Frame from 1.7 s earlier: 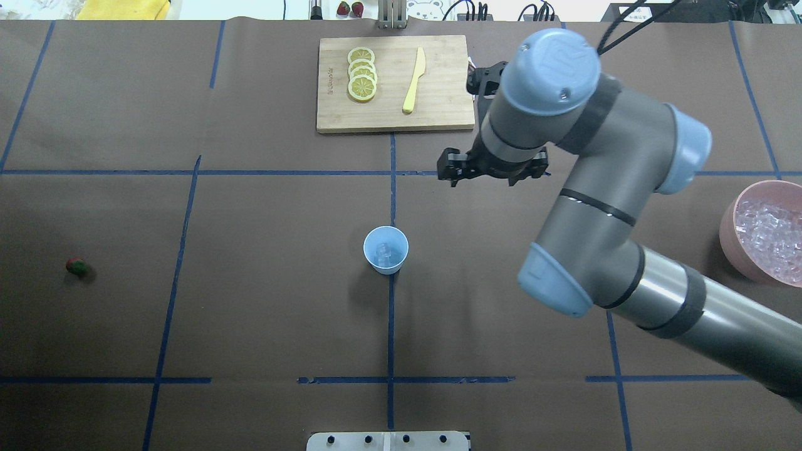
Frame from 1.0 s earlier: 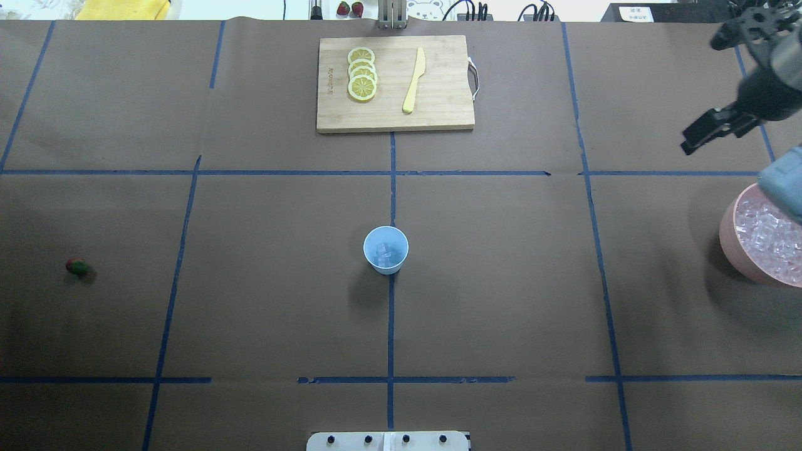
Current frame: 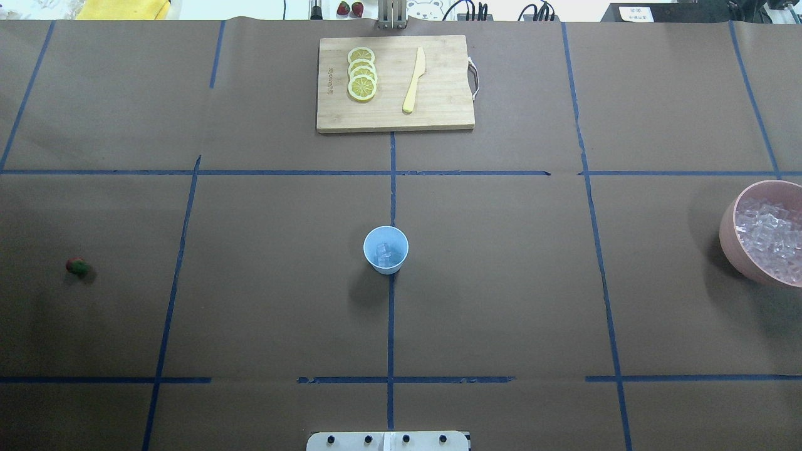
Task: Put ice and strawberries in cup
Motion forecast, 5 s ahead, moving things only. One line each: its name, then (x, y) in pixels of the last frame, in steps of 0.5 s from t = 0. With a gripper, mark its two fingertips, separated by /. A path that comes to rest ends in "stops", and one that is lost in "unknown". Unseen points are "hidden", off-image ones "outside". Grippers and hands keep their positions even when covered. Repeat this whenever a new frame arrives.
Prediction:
red strawberry: (78, 267) (78, 267) (78, 267) (78, 267) (78, 267) (78, 267) (78, 267) (76, 266) (77, 261) (84, 252) (114, 242)
robot's left gripper: outside outside outside/(5, 198) (47, 223)/(91, 230) (49, 242)/(93, 248) (44, 248)/(88, 254) (47, 255)/(90, 261) (65, 259)/(83, 262) (72, 257)/(87, 259) (74, 249)/(91, 251) (106, 226)/(127, 228)

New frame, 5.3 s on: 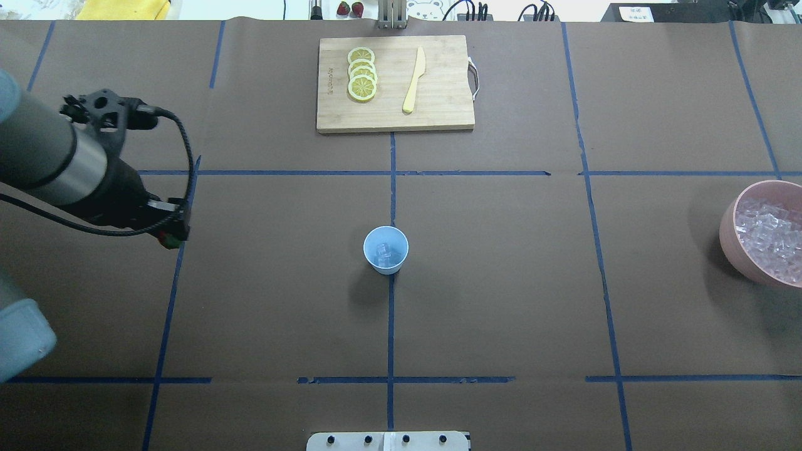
red strawberry: (169, 238) (298, 260) (378, 247) (389, 243) (392, 245) (393, 249) stops
robot's left gripper: (165, 231)/(186, 232) (292, 254)/(312, 253) (369, 241)/(389, 238) (384, 238)/(403, 235) (377, 238)/(408, 233) (364, 238)/(417, 230) (298, 238)/(353, 241) (160, 207)/(213, 225) (1, 177)/(53, 201) outside outside

